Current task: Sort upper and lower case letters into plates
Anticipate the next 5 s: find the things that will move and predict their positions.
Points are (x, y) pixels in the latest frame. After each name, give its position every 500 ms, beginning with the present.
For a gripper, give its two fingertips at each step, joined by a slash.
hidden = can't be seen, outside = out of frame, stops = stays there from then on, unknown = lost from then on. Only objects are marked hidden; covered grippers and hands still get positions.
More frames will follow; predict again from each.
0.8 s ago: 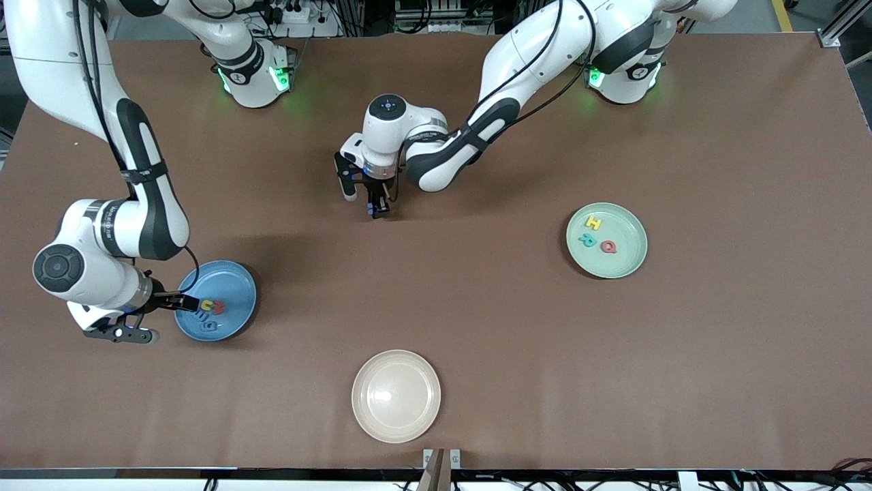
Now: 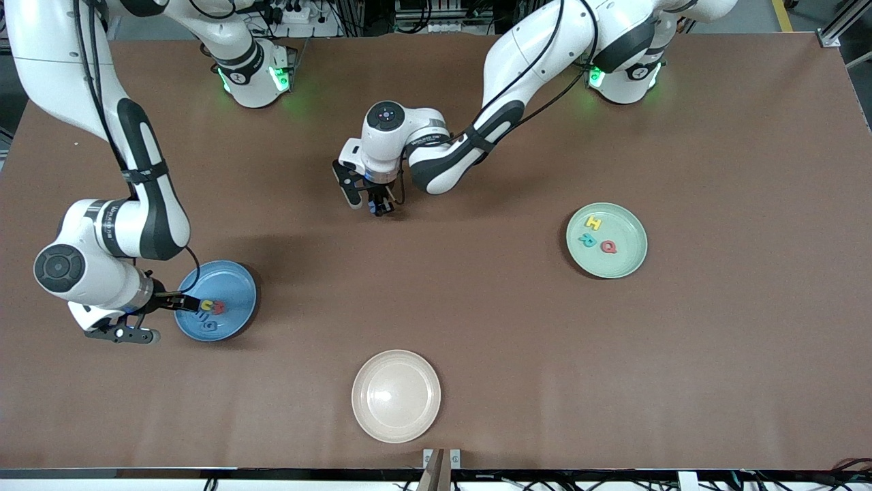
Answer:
blue letter M: (373, 207) hidden hidden hidden hidden hidden hidden hidden (608, 226) stops
robot's left gripper: (371, 201)/(377, 213) (387, 207)/(395, 219) (455, 224)/(466, 235) (532, 233)/(546, 242) (587, 228)/(600, 236) (598, 224)/(612, 232) (601, 221)/(622, 234) (596, 221)/(626, 239) (599, 242)/(634, 259) (595, 254)/(636, 268) (659, 250)/(711, 251)
robot's right gripper: (154, 303)/(193, 308) (155, 305)/(194, 309) (150, 306)/(190, 308) (154, 273)/(196, 269) (129, 225)/(175, 220) (67, 205)/(123, 200) (48, 168)/(104, 164) (41, 168)/(98, 165) (40, 172)/(98, 169) stops

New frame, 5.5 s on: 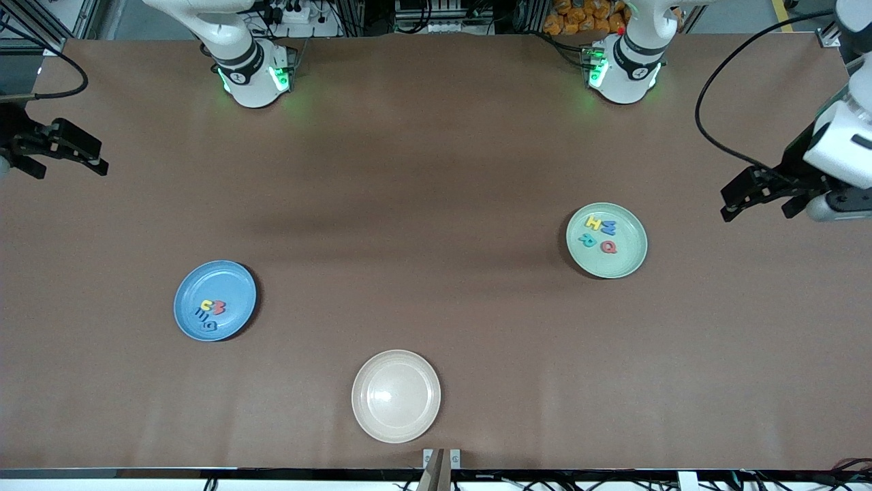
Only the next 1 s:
robot's left gripper: (725, 219)/(781, 215) (732, 202)/(786, 197) (736, 191)/(791, 186)

